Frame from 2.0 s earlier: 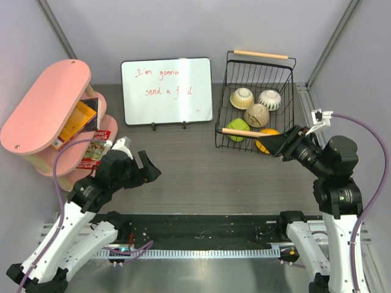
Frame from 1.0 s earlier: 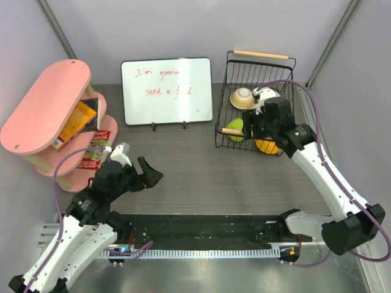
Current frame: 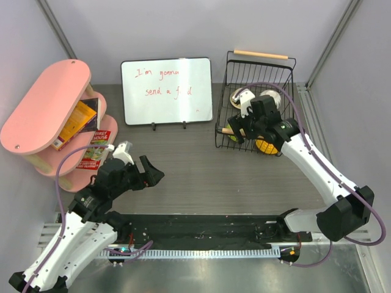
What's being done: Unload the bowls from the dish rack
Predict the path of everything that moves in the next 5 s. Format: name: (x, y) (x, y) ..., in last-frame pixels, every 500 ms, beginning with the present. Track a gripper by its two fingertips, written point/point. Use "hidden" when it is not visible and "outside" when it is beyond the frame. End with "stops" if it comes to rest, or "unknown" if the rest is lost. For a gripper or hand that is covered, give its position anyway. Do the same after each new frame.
black wire dish rack: (255, 105) (255, 105) (257, 112) (258, 121) (255, 130) (253, 142) (236, 152) (216, 150) (213, 152) (217, 153) (217, 153)
green square bowl: (238, 129) (238, 129) (237, 135) (233, 139) (227, 148) (217, 153) (205, 153) (190, 149) stops
orange bowl: (269, 142) (269, 142) (269, 149) (263, 162) (250, 174) (238, 184) (208, 186) (182, 180) (179, 181) (182, 183) (182, 183)
beige bowl with white inside: hidden hidden hidden hidden (252, 142) hidden (233, 166) (213, 165) (209, 165) (212, 167) (212, 167)
yellow dotted bowl: (242, 98) (242, 98) (245, 103) (249, 111) (252, 121) (257, 133) (250, 145) (233, 150) stops
white striped bowl: (269, 100) (269, 100) (273, 107) (276, 118) (278, 133) (279, 152) (260, 172) (238, 175) (235, 176) (238, 178) (238, 178)
robot's left gripper: (146, 177)/(163, 173) (146, 177)/(163, 173) (146, 177)/(163, 173) (146, 176)/(163, 173) (146, 176)/(162, 173) (137, 174)/(155, 169) (114, 174)/(133, 166) (109, 176)/(128, 166) stops
robot's right gripper: (236, 135)/(253, 125) (236, 138)/(249, 130) (238, 144)/(249, 137) (227, 150)/(237, 146) (209, 151)/(218, 150) (197, 152)/(205, 153) (172, 142)/(178, 143) (153, 130)/(156, 132) (151, 133)/(158, 136) (144, 126)/(153, 130) (186, 116)/(197, 120)

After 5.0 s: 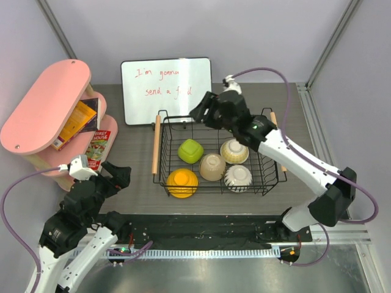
black wire dish rack: (217, 153) (217, 153) (217, 153) (217, 153) (217, 153) (217, 153) (214, 153) (210, 156) stops
green square bowl: (191, 151) (191, 151) (191, 151) (191, 151) (191, 151) (192, 151) (195, 149) (201, 151) (202, 151) (201, 146) (201, 146)
orange bowl: (182, 183) (182, 183) (182, 183) (182, 183) (182, 183) (182, 183) (179, 183) (174, 185) stops
beige bowl with white inside: (212, 167) (212, 167) (212, 167) (212, 167) (212, 167) (213, 167) (216, 168) (215, 176) (209, 174) (202, 172) (202, 172)
white striped bowl: (238, 178) (238, 178) (238, 178) (238, 178) (238, 178) (238, 179) (241, 181) (243, 186) stops
robot's left gripper: (111, 176)/(129, 167) (117, 174)/(136, 167) (160, 144)/(179, 142) (190, 155)/(208, 154) (196, 163)/(213, 161) (199, 168)/(215, 164) (204, 169)/(218, 163) (204, 171)/(217, 166) (210, 155)/(214, 153) (204, 156)/(216, 153) (188, 156)/(204, 154)
robot's right gripper: (190, 114)/(203, 118) (201, 145)/(216, 146) (219, 151)/(234, 154) (225, 164)/(239, 167) (224, 155)/(239, 157) (225, 161)/(239, 163) (224, 156)/(236, 159) (223, 160)/(233, 163) (224, 163)/(235, 165) stops

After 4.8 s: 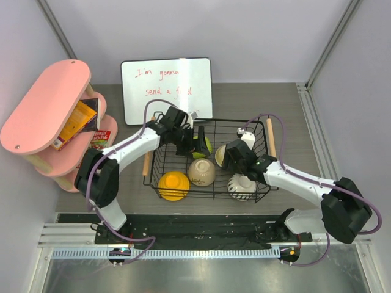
black wire dish rack: (210, 157) (210, 157) (210, 157) (210, 157) (211, 157) (212, 157) (213, 157) (213, 160) (214, 163) stops
green square bowl: (201, 146) (200, 146) (200, 146) (200, 146) (200, 147) (202, 147) (203, 147) (203, 150) (205, 153) stops
beige bowl with white inside: (202, 172) (202, 172) (203, 172) (205, 173) (208, 173) (209, 175) (211, 176) (222, 180) (211, 176) (203, 172) (204, 171)
yellow dotted bowl: (228, 156) (228, 156) (228, 156) (228, 156) hidden hidden hidden (231, 160) stops
robot's left gripper: (194, 156)/(209, 154) (185, 163)/(201, 161) (188, 168)/(203, 166) (193, 170)/(207, 167) (197, 173)/(209, 169) (199, 175)/(211, 171) (200, 174)/(212, 170) (205, 160)/(205, 160) (199, 162)/(209, 160) (198, 155)/(209, 153) (197, 157)/(208, 155)
robot's right gripper: (223, 164)/(235, 166) (220, 165)/(233, 167) (216, 165)/(228, 167) (216, 163)/(227, 165) (213, 160)/(224, 162) (213, 161)/(223, 163) (214, 161)/(226, 164) (216, 153)/(228, 155) (218, 152)/(231, 154) stops

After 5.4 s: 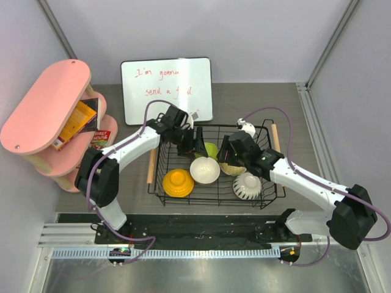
beige bowl with white inside: (205, 170) (205, 170) (205, 170) (205, 170) (204, 170) (204, 170) (203, 170) (200, 161) (163, 148) (125, 145) (121, 157)
robot's left gripper: (196, 158)/(208, 156) (192, 159)/(205, 158) (186, 160)/(199, 159) (179, 162)/(193, 162) (176, 168)/(191, 169) (179, 166)/(193, 166) (190, 170)/(195, 170) (190, 161)/(190, 161) (153, 131)/(154, 131) (105, 149)/(106, 148) (104, 159)/(104, 159)

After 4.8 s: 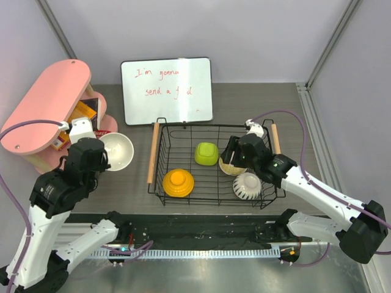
beige bowl with white inside: (115, 151) (128, 163) (137, 165) (140, 167) stops
robot's left gripper: (99, 154)/(100, 153) (114, 166)/(115, 166) (122, 173)/(123, 173) (131, 174)/(133, 174) (121, 176)/(138, 166) (113, 141)/(129, 132) (166, 139)/(184, 138) (186, 150)/(204, 149) (192, 149)/(209, 147) (196, 149)/(211, 146) (197, 151)/(212, 148)
robot's right gripper: (222, 155)/(235, 157) (219, 155)/(230, 157) (217, 149)/(228, 149) (210, 151)/(222, 150) (212, 151)/(224, 150) (212, 152)/(225, 151) (218, 155)/(233, 156) (218, 158)/(234, 158) (216, 151)/(233, 150) (213, 153)/(230, 152) (213, 151)/(229, 151)

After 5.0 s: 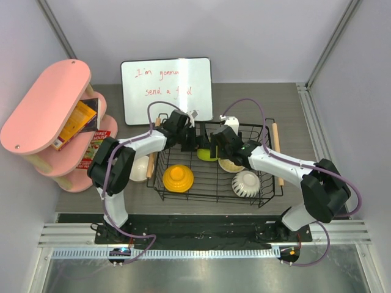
green square bowl: (208, 150) (208, 149) (205, 151) (202, 151) (202, 151) (202, 151) (202, 151) (202, 150) (203, 148) (202, 156) (199, 135)
robot's left gripper: (197, 151)/(212, 148) (201, 150)/(213, 148) (198, 159)/(210, 156) (190, 156)/(205, 153) (189, 146)/(205, 143) (190, 151)/(204, 149) (192, 150)/(206, 147) (195, 151)/(207, 149) (203, 153)/(212, 151) (208, 162)/(212, 161) (207, 142)/(211, 142)

